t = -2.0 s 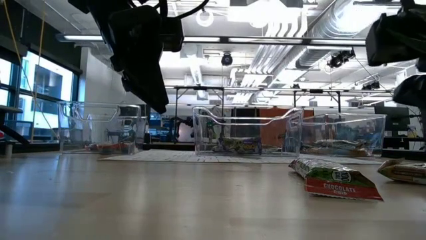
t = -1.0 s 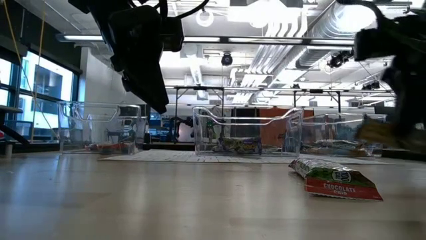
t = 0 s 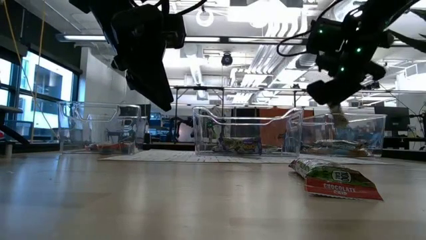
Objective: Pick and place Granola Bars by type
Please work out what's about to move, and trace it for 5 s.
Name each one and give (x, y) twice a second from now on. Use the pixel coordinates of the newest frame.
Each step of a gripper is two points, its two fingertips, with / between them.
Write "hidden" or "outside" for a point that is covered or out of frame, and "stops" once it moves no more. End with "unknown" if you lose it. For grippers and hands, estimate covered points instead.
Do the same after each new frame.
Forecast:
brown granola bar: (337, 113) (318, 143) (317, 143) hidden hidden hidden (317, 143) stops
green and red chocolate chip granola bar: (335, 179) (335, 179) (335, 179) (317, 179) (299, 180) (250, 176) (195, 169) (195, 169) (195, 169) (195, 162) (185, 143)
robot's left gripper: (169, 110)/(171, 104) (168, 111)/(169, 105) (174, 107)/(173, 107) (190, 97)/(190, 91) (191, 95)/(193, 90) (190, 96)/(193, 89) (174, 114)/(179, 101) (208, 113)/(188, 124) (226, 125)/(200, 130) (208, 170)/(177, 176) (191, 173)/(177, 175)
robot's right gripper: (335, 103)/(337, 102) (294, 95)/(299, 92) (284, 45)/(272, 46) (310, 77)/(295, 79) (342, 159)/(341, 159) (211, 135)/(211, 135) (209, 58)/(209, 58) (219, 39)/(219, 39) (223, 49)/(223, 49) (237, 56)/(237, 56) (248, 57)/(248, 57)

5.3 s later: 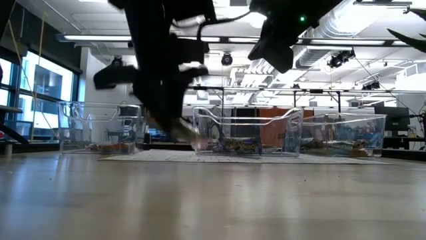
green and red chocolate chip granola bar: (178, 131) (134, 78) (112, 106) (112, 141) stops
robot's left gripper: (177, 133)/(169, 135) (130, 63)/(128, 65) (121, 98)/(122, 100) (117, 102)/(120, 106) (110, 34)/(115, 30) (120, 35)/(117, 21) (122, 64)/(120, 52) (116, 84)/(116, 78) (111, 73)/(109, 66) (110, 76)/(108, 70) (110, 77)/(108, 70)
robot's right gripper: (249, 58)/(249, 58) (250, 60)/(250, 60) (244, 63)/(244, 63) (243, 63)/(243, 63) (296, 17)/(296, 17) (320, 31)/(320, 31) (331, 60)/(331, 60) (336, 68)/(336, 68) (340, 59)/(339, 59) (359, 53)/(359, 53) (350, 51)/(349, 51)

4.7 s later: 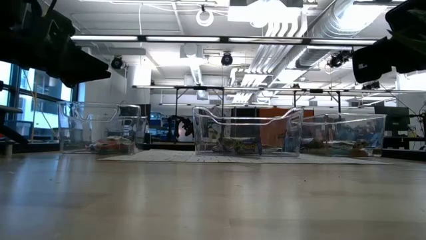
robot's left gripper: (110, 76)/(108, 70) (110, 77)/(108, 70) (110, 77)/(108, 70) (110, 77)/(108, 70) (106, 72)/(97, 65) (95, 68)/(78, 61) (96, 64)/(80, 56) stops
robot's right gripper: (357, 53)/(357, 53) (350, 51)/(350, 51) stops

